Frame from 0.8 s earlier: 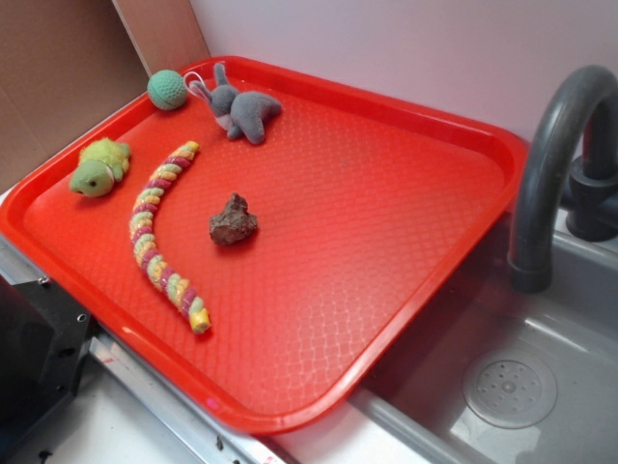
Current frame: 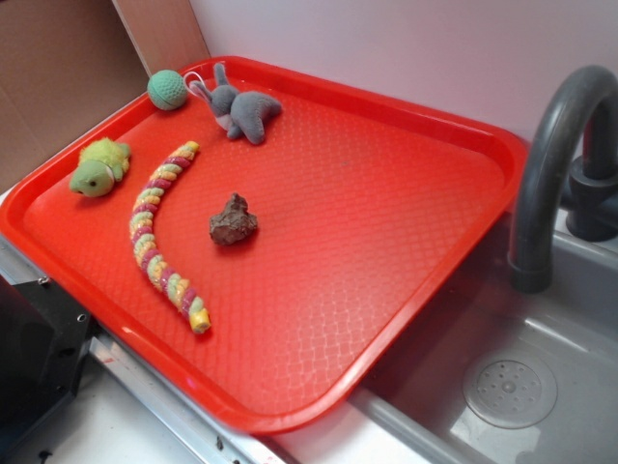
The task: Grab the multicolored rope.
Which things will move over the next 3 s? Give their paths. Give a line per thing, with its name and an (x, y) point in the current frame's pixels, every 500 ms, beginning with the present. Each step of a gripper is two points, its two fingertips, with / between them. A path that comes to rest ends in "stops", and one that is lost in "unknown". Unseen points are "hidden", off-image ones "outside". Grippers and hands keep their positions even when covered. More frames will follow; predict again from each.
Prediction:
multicolored rope: (149, 239) (149, 239) (149, 239) (149, 239) (151, 239) (155, 241) (158, 222)
robot's right gripper: outside outside/(60, 42) (34, 133)/(109, 104) (91, 196)/(160, 177) (113, 229)/(178, 213) (136, 225)/(172, 215) (133, 207)/(160, 199)

